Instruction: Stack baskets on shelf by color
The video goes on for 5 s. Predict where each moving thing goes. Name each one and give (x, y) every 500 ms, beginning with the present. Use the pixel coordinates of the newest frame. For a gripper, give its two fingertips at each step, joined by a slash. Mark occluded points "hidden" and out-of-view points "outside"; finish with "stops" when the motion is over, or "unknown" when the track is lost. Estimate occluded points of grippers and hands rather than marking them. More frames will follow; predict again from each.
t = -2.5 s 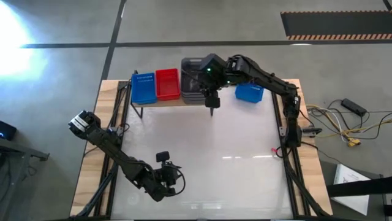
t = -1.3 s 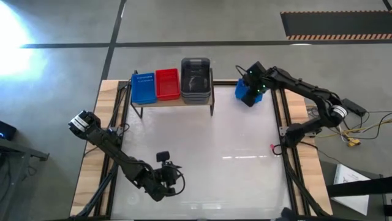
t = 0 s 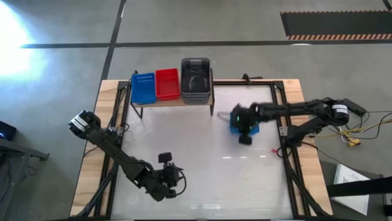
blue plastic basket: (244, 123) (213, 151) (182, 165) (177, 167) (178, 167) (179, 167) (179, 167) (180, 166) (178, 152) (161, 104) (152, 96)
robot's left gripper: (183, 169)/(184, 175) (178, 181)/(178, 187) (170, 192)/(170, 199) (170, 189)/(170, 196) (179, 174)/(180, 180) (174, 179)/(172, 187) (172, 178)/(168, 188) (172, 178)/(171, 180) (180, 174)/(180, 175) (161, 111)/(161, 111) (146, 95)/(146, 95)
robot's right gripper: (235, 129)/(235, 128) (215, 165)/(215, 165) (182, 177)/(181, 176) (193, 173)/(190, 169) (218, 179)/(217, 177) (223, 177)/(222, 175) stops

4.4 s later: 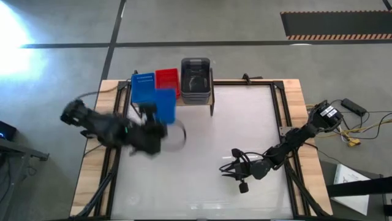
blue plastic basket: (163, 106) (154, 98) (145, 89) stops
robot's left gripper: (167, 126)/(167, 126) (145, 94)/(145, 94) (147, 97)/(147, 98) (143, 85)/(146, 93) (160, 99)/(163, 107) (171, 122)/(172, 130) (155, 123)/(155, 130) (153, 129)/(153, 132) (156, 133)/(156, 134) stops
robot's right gripper: (221, 175)/(221, 173) (221, 175)/(221, 173) (221, 174)/(221, 172) (223, 170)/(222, 168) (237, 155)/(237, 155) (245, 144)/(245, 144) (249, 138)/(249, 138) (248, 137)/(248, 137) (248, 137)/(248, 137) (248, 117)/(248, 117) (248, 117)/(248, 117)

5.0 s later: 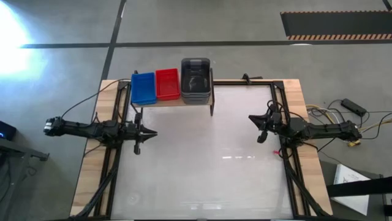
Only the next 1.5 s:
robot's right gripper: (248, 117)/(248, 117) (247, 124)/(247, 124) stops

